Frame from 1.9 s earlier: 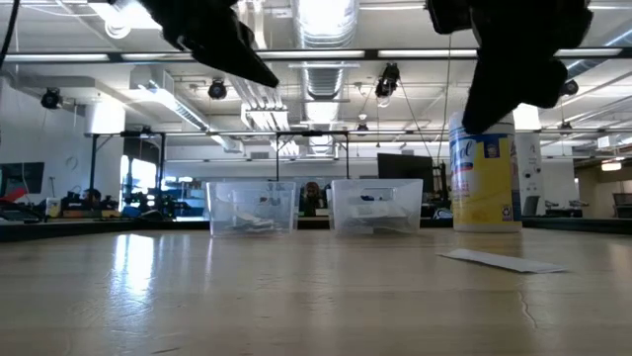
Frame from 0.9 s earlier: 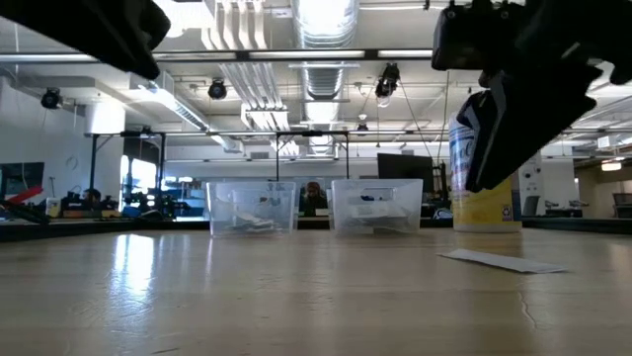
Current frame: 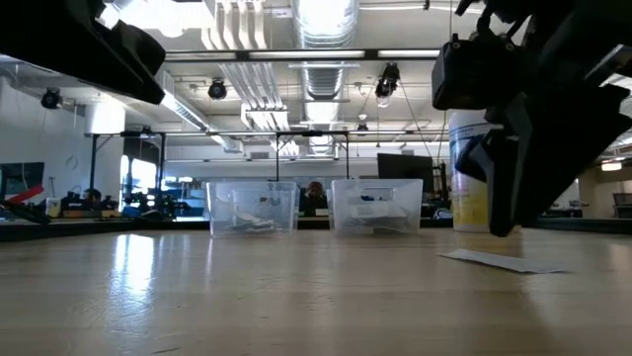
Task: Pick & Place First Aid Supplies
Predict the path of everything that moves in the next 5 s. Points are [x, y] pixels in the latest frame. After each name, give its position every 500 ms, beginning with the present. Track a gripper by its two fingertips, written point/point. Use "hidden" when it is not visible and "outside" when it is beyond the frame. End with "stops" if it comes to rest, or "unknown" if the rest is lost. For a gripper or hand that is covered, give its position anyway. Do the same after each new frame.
white wrapped bandage: [502, 260] [453, 263] [298, 267] [282, 264] [282, 264] [284, 264] [280, 263] [264, 261] [248, 259] [231, 260] [213, 260]
robot's left gripper: [158, 96]/[142, 89] [159, 96]/[142, 89] [159, 96]/[143, 88] [164, 144]/[151, 136] [197, 200]/[197, 191] [212, 220]/[213, 210] [215, 223]/[217, 213] [220, 237]/[223, 225] [203, 258]/[208, 248] [205, 254]/[211, 242] [176, 251]/[180, 239]
robot's right gripper: [517, 224]/[499, 233] [479, 264]/[467, 270] [302, 254]/[318, 265] [277, 225]/[293, 236] [286, 231]/[295, 237] [304, 258]/[311, 259] [300, 264]/[303, 265] [278, 254]/[281, 255] [270, 248]/[273, 249] [236, 270]/[239, 271] [233, 265]/[236, 266]

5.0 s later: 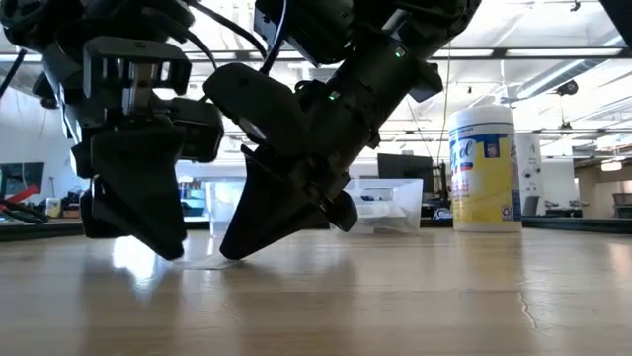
white wrapped bandage: [213, 260] [212, 260] [210, 260] [209, 259] [209, 259] [216, 260] [219, 259] [209, 258] [198, 259] [188, 260] [192, 259]
robot's left gripper: [176, 251]/[180, 239] [171, 266]/[177, 256] [181, 263]/[187, 252] [181, 262]/[187, 251] [185, 257]/[185, 257] [180, 253]/[180, 253] [176, 259]/[179, 252] [185, 259]/[198, 236] [154, 273]/[169, 252] [143, 275]/[160, 252] [145, 276]/[154, 262]
robot's right gripper: [233, 265]/[236, 266] [229, 261]/[232, 262] [217, 253]/[221, 255] [215, 252]/[219, 253] [216, 252]/[220, 253] [227, 238]/[230, 239] [237, 244]/[241, 246] [219, 255]/[222, 257] [219, 258]/[223, 260] [208, 250]/[211, 252] [188, 230]/[192, 233]

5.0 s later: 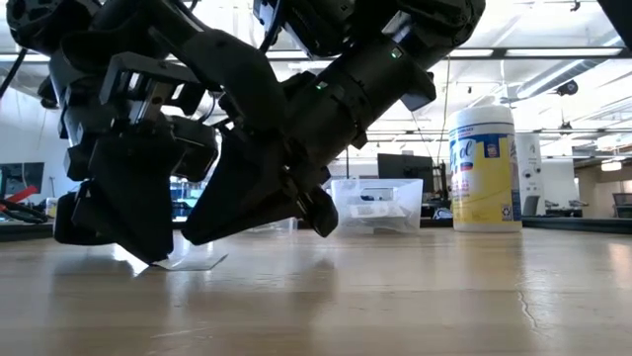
white wrapped bandage: [192, 259] [193, 252] [194, 252] [194, 252] [195, 252] [197, 253] [198, 253] [200, 252] [233, 252] [256, 222] [263, 133]
robot's left gripper: [145, 276]/[154, 262] [159, 271]/[160, 269] [160, 271]/[163, 268] [160, 272]/[163, 268] [160, 272]/[163, 268] [160, 272]/[162, 268] [160, 272]/[163, 268] [160, 271]/[163, 267] [154, 241]/[158, 223] [148, 177]/[145, 153] [166, 124]/[161, 99]
robot's right gripper: [188, 230]/[192, 233] [205, 220]/[209, 223] [259, 195]/[262, 198] [259, 213]/[275, 227] [244, 203]/[266, 222] [228, 227]/[251, 246] [226, 226]/[241, 240] [236, 235]/[236, 235] [260, 240]/[260, 240] [273, 190]/[273, 190] [274, 107]/[274, 107]

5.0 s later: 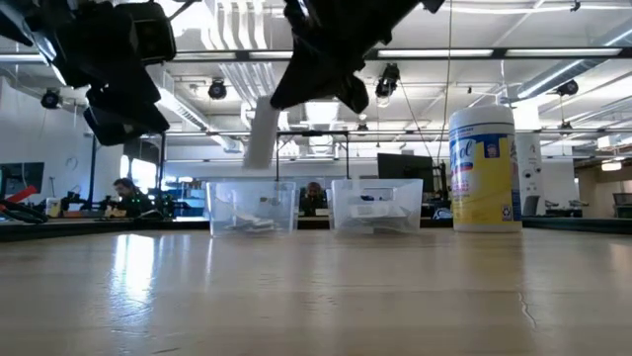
white wrapped bandage: [263, 133] [246, 97] [260, 89] [265, 134] [264, 165] [263, 174] [258, 200] [254, 217] stops
robot's left gripper: [166, 124]/[161, 99] [180, 79]/[166, 49] [178, 67]/[162, 37] [178, 67]/[162, 37] [178, 67]/[162, 37] [178, 68]/[163, 38] [178, 68]/[162, 38] [177, 65]/[161, 34] [166, 11]/outside outside [149, 37]/[149, 37]
robot's right gripper: [274, 107]/[274, 107] [259, 75]/[259, 75] [270, 71]/[270, 71] [279, 120]/[279, 120] [272, 151]/[272, 151] [274, 154]/[274, 154] [267, 143]/[268, 144] [257, 118]/[265, 127] [278, 23]/[280, 34] outside outside

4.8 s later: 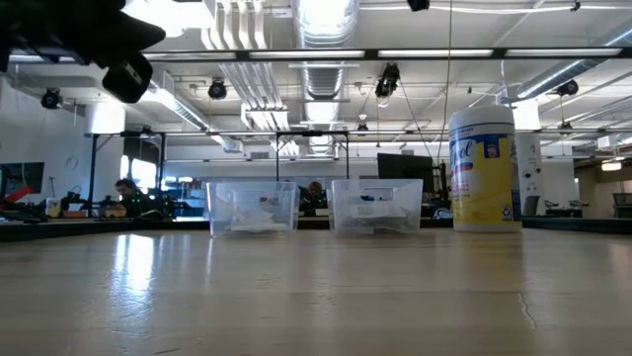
robot's left gripper: [164, 32]/[164, 32] [135, 56]/[135, 56] [125, 86]/[124, 86] stops
robot's right gripper: outside outside outside outside [492, 17]/[486, 25] [500, 41]/[494, 48] [491, 76]/[488, 82] [486, 94]/[485, 100] stops

